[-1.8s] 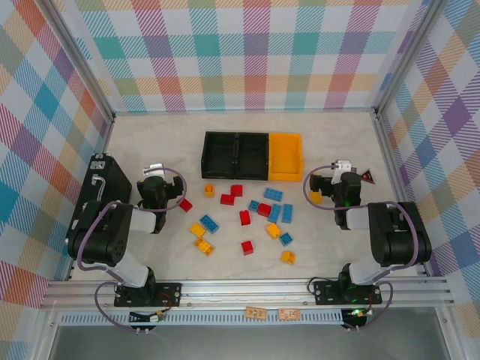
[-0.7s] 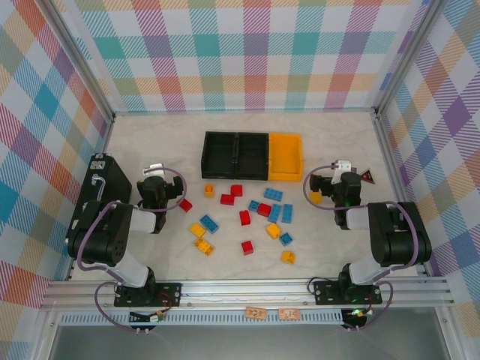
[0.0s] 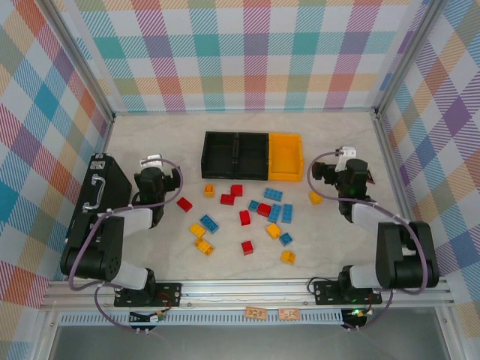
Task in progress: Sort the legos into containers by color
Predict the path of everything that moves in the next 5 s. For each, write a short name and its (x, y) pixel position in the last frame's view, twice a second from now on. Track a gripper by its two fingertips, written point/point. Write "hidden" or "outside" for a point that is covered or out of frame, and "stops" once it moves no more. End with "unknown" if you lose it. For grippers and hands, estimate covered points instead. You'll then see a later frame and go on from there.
yellow rounded lego brick: (315, 197) (315, 197) (315, 197) (309, 198) hidden hidden (280, 157) (279, 157) (278, 159) stops
robot's left gripper: (146, 172)/(172, 168) (152, 156)/(175, 145) (200, 187)/(219, 182) (208, 195)/(225, 191) (222, 197)/(238, 196) (230, 194)/(246, 193) (226, 193)/(243, 192) (222, 195)/(239, 193) (223, 196)/(240, 194) (234, 210)/(251, 210) (239, 214)/(255, 216)
robot's right gripper: (319, 162)/(344, 162) (322, 156)/(340, 165) (312, 187)/(329, 195) (302, 196)/(312, 198) (305, 186)/(312, 187) (284, 157)/(291, 158) (278, 158)/(285, 159) (277, 159)/(287, 161) (278, 161)/(291, 162) (289, 201)/(304, 203) (282, 210)/(297, 213)

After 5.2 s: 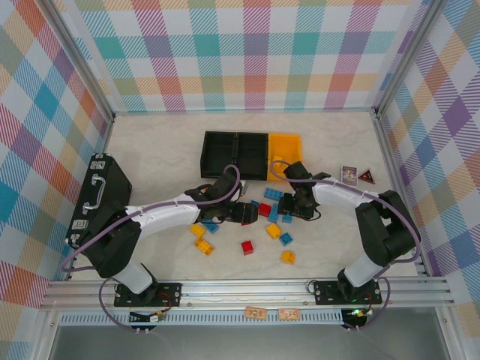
long blue lego brick: (287, 213) (293, 214) (283, 195) (258, 171) (248, 160) (246, 162) stops
robot's left gripper: (238, 214)/(255, 216) (238, 213)/(255, 215) (232, 213)/(248, 213) (213, 205)/(229, 201) (206, 206)/(223, 201) (201, 208)/(218, 203) (201, 209)/(218, 204) (213, 205)/(228, 202) (214, 200)/(234, 200) (220, 198)/(234, 198) (221, 195)/(231, 196)
robot's right gripper: (282, 213)/(296, 216) (289, 214)/(296, 215) (279, 195)/(286, 196) (253, 170)/(260, 170) (244, 161)/(251, 161) (243, 163)/(254, 163) (250, 160)/(262, 160) (269, 194)/(281, 194) (273, 199)/(286, 200) (275, 202)/(287, 203) (270, 200)/(282, 202)

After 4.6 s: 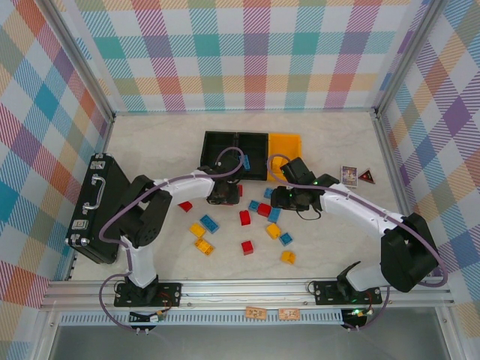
red lego brick: (227, 200) hidden hidden (219, 159) (219, 162) stops
robot's left gripper: (222, 198)/(233, 198) (220, 192)/(231, 192) (212, 163)/(223, 162) (213, 155)/(223, 154) (212, 158)/(223, 158) (211, 158)/(226, 157) (209, 158)/(225, 156) (219, 189)/(234, 187) (223, 213)/(238, 212) (228, 218)/(243, 216) (230, 218)/(244, 217)
robot's right gripper: (275, 202)/(287, 203) (268, 199)/(279, 201) (261, 196)/(272, 197) (262, 196)/(273, 197) (263, 196)/(274, 197) (265, 196)/(277, 197) (277, 197)/(292, 199) (283, 214)/(297, 215) (285, 253)/(302, 256) (281, 255)/(295, 258) (285, 254)/(294, 256)

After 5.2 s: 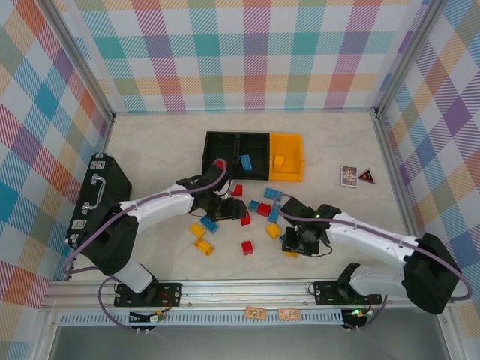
yellow rounded lego brick: (291, 251) (293, 198) (289, 165) (287, 160) (286, 160) (286, 160) hidden hidden hidden hidden hidden
robot's left gripper: (229, 218)/(244, 216) (233, 208)/(247, 206) (233, 199)/(247, 196) (230, 197)/(244, 193) (227, 197)/(242, 194) (222, 197)/(238, 194) (220, 200)/(236, 197) (220, 202)/(235, 199) stops
robot's right gripper: (288, 249)/(297, 251) (292, 195)/(301, 198) (286, 161)/(295, 163) (287, 162)/(295, 162) (283, 163)/(295, 163) (281, 157)/(294, 158) (278, 173)/(295, 175) (271, 185)/(292, 191) (264, 191)/(284, 196) (264, 189)/(282, 194) (265, 190)/(280, 193)

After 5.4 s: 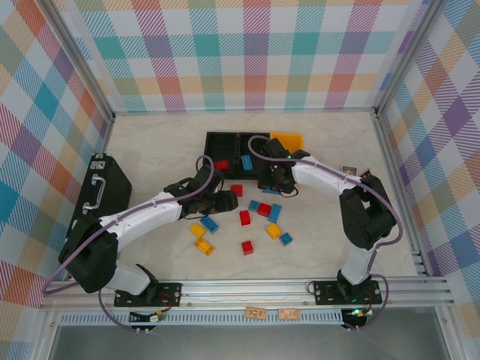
long blue lego brick: (271, 189) (256, 160) (254, 156) (253, 152) stops
robot's left gripper: (218, 205)/(234, 202) (219, 204)/(234, 201) (216, 203)/(231, 200) (214, 202)/(230, 199) (213, 202)/(228, 199) (190, 205)/(206, 199) (177, 207)/(191, 198) (177, 210)/(190, 201) (179, 206)/(185, 202) (194, 162)/(201, 160) (217, 155)/(224, 153)
robot's right gripper: (264, 185)/(279, 188) (250, 156)/(265, 158) (250, 146)/(264, 149) (246, 145)/(263, 148) (245, 146)/(262, 149) (246, 155)/(262, 157) (240, 196)/(255, 195) (243, 203)/(258, 202) (242, 202)/(257, 201) (243, 200)/(257, 200) (249, 196)/(265, 196)

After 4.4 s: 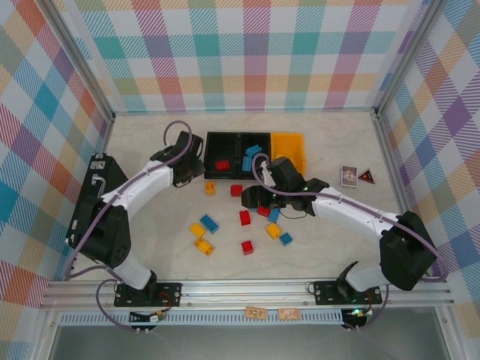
robot's left gripper: (189, 172)/(196, 169) (215, 155)/(221, 153) (219, 154)/(227, 152) (216, 159)/(229, 156) (216, 157)/(229, 154) (209, 176)/(224, 173) (202, 188)/(218, 185) (202, 190)/(215, 189) (206, 189)/(212, 188) (232, 174)/(239, 174) (269, 160)/(275, 160)
robot's right gripper: (243, 201)/(257, 200) (248, 197)/(264, 197) (250, 195)/(266, 195) (251, 197)/(268, 197) (253, 197)/(269, 198) (253, 199)/(269, 199) (253, 199)/(269, 198) (251, 201)/(266, 201) (251, 201)/(267, 201) (275, 190)/(291, 193) (294, 192)/(310, 199)

